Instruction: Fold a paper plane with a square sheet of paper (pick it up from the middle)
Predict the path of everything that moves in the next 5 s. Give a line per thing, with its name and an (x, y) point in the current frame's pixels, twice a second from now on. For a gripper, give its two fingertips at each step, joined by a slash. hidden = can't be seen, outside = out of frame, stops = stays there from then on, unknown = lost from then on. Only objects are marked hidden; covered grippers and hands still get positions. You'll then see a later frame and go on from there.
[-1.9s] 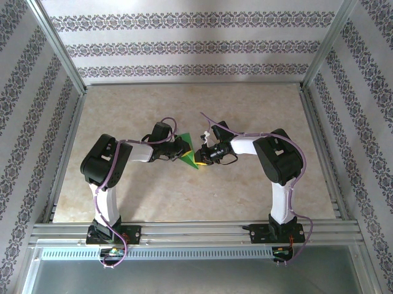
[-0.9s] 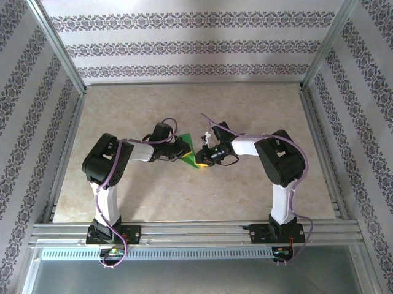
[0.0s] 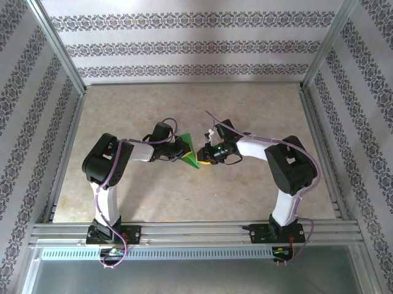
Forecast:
robot's right gripper: (197, 161)/(200, 162) (192, 162)/(194, 163) (193, 164)/(194, 165) (193, 165)/(194, 166) (193, 167)/(194, 168) (192, 169)/(194, 169) (194, 158)/(196, 159) (192, 162)/(194, 162) (194, 164)/(195, 165) (197, 167)/(199, 167) (197, 168)/(199, 168)

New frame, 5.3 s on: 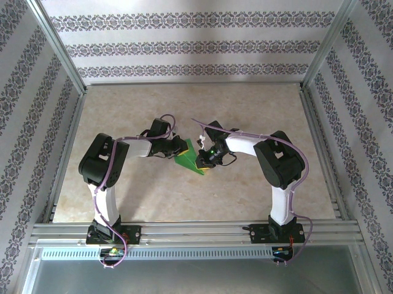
robot's right gripper: (197, 168)/(199, 168) (197, 168)/(199, 168) (190, 161)/(191, 161) (191, 162)/(192, 163) (193, 166)/(194, 167) (198, 168)/(200, 169) (197, 168)/(199, 168) (199, 172)/(200, 173) (201, 176)/(203, 177) (194, 162)/(196, 162) (193, 168)/(195, 168)

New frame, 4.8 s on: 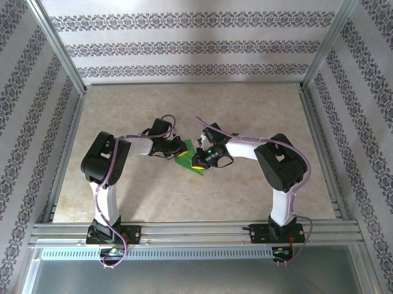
robot's left gripper: (186, 152)/(187, 151) (186, 152)/(188, 151) (188, 146)/(190, 145) (191, 155)/(192, 154) (189, 155)/(191, 155) (178, 145)/(180, 144) (167, 138)/(169, 137) (183, 150)/(184, 149) stops
robot's right gripper: (192, 166)/(194, 167) (194, 169)/(195, 169) (194, 169)/(195, 169) (194, 169)/(195, 170) (194, 170)/(196, 170) (195, 170)/(196, 170) (194, 170)/(195, 170) (194, 169)/(195, 170) (188, 158)/(189, 159) (188, 159)/(189, 159) (197, 171)/(198, 172)

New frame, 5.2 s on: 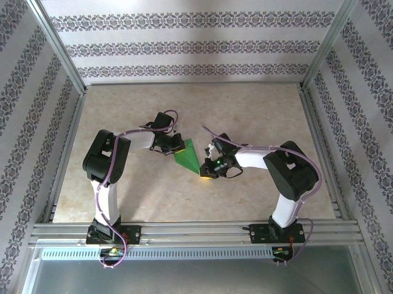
green folded paper: (186, 155) (186, 155) (186, 155) (186, 155) (186, 155) (186, 155) (186, 145) (187, 136) (189, 129) (186, 129) (176, 128)
robot's left gripper: (183, 150)/(184, 149) (183, 144)/(187, 142) (171, 149)/(179, 143) (167, 151)/(177, 142) (166, 150)/(177, 140) (166, 151)/(178, 140) (167, 145)/(177, 134) (180, 133)/(186, 124) (188, 132)/(190, 127) (191, 127)/(192, 125) (189, 129)/(189, 129)
robot's right gripper: (200, 176)/(201, 177) (200, 163)/(204, 163) (192, 151)/(197, 152) (189, 150)/(193, 151) (193, 148)/(196, 149) (191, 150)/(194, 151) (190, 146)/(190, 146) (193, 129)/(194, 129) (195, 123)/(195, 123) (194, 123)/(194, 124) (209, 120)/(213, 126)

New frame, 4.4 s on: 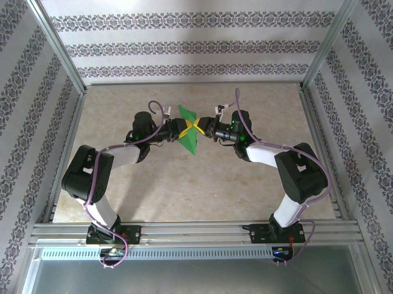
green folded paper: (188, 129) (178, 128) (168, 127) (163, 135) (166, 144) (174, 148) (176, 148) (177, 148) (177, 149) (189, 154) (198, 158)
robot's left gripper: (190, 128)/(192, 125) (191, 129)/(191, 129) (174, 124)/(175, 124) (162, 136)/(163, 136) (169, 146)/(170, 147) (175, 149)/(180, 151) (200, 147)/(208, 147) (170, 155)/(172, 154) (168, 156)/(168, 156) (176, 159)/(176, 159) (191, 165)/(191, 165)
robot's right gripper: (194, 123)/(194, 123) (204, 121)/(207, 126) (226, 125)/(242, 130) (239, 128)/(260, 132) (239, 130)/(258, 136) (236, 130)/(255, 137) (235, 130)/(253, 137) (226, 134)/(243, 141) (211, 139)/(225, 146) (199, 142)/(209, 148) (215, 142)/(223, 148)

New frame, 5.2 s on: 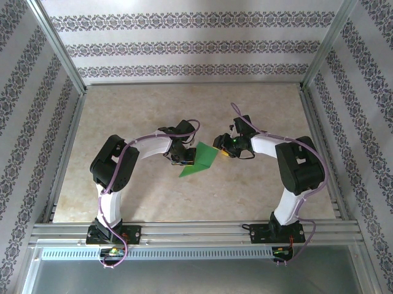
green folded paper: (200, 158) (200, 158) (200, 158) (200, 158) (200, 157) (204, 151) (208, 151) (209, 153) (211, 154) (214, 157) (218, 157)
robot's left gripper: (191, 165)/(191, 165) (191, 165)/(192, 165) (191, 165)/(191, 165) (191, 165)/(191, 165) (191, 164)/(192, 164) (191, 148)/(200, 149) (195, 158)/(205, 168) (200, 160)/(208, 169) (203, 162)/(205, 165) (206, 166)/(206, 166) (209, 167)/(209, 168)
robot's right gripper: (214, 146)/(221, 151) (212, 148)/(218, 152) (207, 150)/(212, 154) (207, 156)/(211, 160) (208, 154)/(209, 155) (212, 147)/(212, 148) (217, 148)/(217, 148) (219, 149)/(219, 149) (220, 149)/(220, 150) (218, 147)/(223, 154) (229, 142)/(238, 155)

